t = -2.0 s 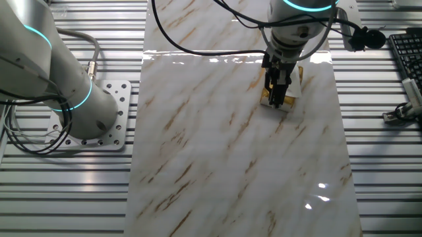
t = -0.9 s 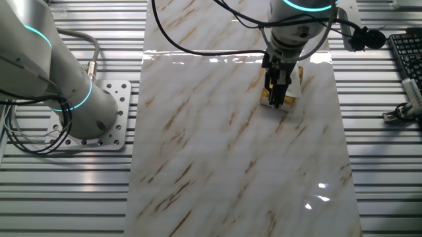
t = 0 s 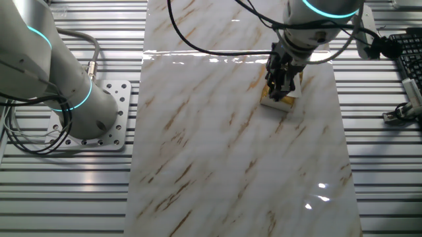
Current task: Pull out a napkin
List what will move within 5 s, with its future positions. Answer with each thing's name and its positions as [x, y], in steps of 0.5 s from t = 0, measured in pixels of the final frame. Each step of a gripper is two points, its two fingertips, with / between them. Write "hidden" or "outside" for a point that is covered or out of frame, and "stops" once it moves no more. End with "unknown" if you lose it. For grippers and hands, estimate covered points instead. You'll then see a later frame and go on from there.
gripper: [268, 79]/[269, 96] [268, 88]/[268, 88] [268, 89]/[268, 89] [268, 88]/[268, 88] [269, 82]/[269, 82] [269, 78]/[269, 78] [269, 77]/[269, 77] [269, 77]/[269, 77] [269, 78]/[269, 78] [269, 79]/[269, 79] [273, 80]/[273, 80]

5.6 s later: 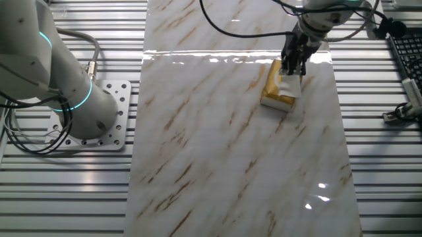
gripper: [282, 75]/[282, 75] [283, 75]/[283, 75] [282, 75]/[282, 75] [285, 74]/[285, 74] [283, 71]/[283, 71] [281, 72]/[281, 72] [278, 73]/[278, 73] [284, 68]/[284, 68] [284, 68]/[284, 68] [288, 65]/[288, 65] [288, 66]/[288, 66]

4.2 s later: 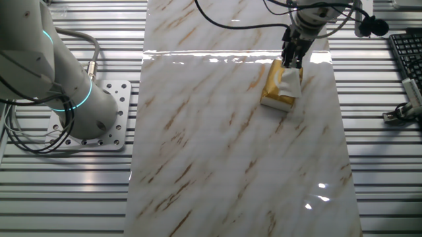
gripper: [284, 67]/[284, 67] [289, 66]/[289, 66] [289, 66]/[289, 66] [290, 65]/[290, 65] [290, 65]/[290, 65] [289, 64]/[289, 66] [291, 57]/[289, 72] [291, 53]/[289, 77] [291, 53]/[290, 78] [289, 56]/[289, 78] [289, 57]/[289, 79]

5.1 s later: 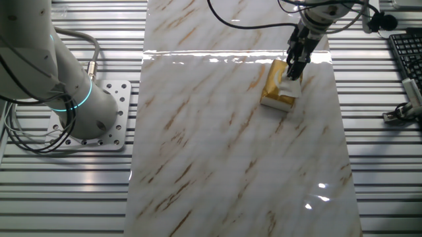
gripper: [289, 57]/[288, 79] [287, 60]/[286, 82] [290, 66]/[289, 82] [291, 71]/[290, 82] [291, 77]/[291, 77] [289, 75]/[289, 76] [289, 70]/[289, 78] [289, 64]/[289, 82] [289, 60]/[288, 82] [289, 56]/[288, 79] [290, 54]/[288, 76]

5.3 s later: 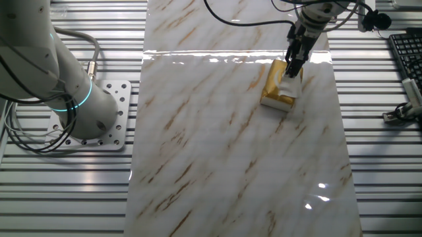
gripper: [290, 55]/[287, 77] [290, 56]/[286, 78] [287, 62]/[284, 79] [285, 65]/[282, 82] [283, 67]/[280, 83] [280, 69]/[277, 85] [280, 74]/[279, 81] [279, 74]/[278, 80] [279, 74]/[278, 80] [279, 76]/[278, 77] [277, 77]/[277, 77]

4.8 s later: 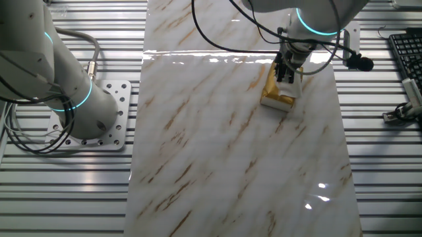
gripper: [277, 76]/[277, 76] [276, 77]/[276, 77] [276, 78]/[276, 78] [279, 73]/[282, 84] [284, 75]/[286, 85] stops

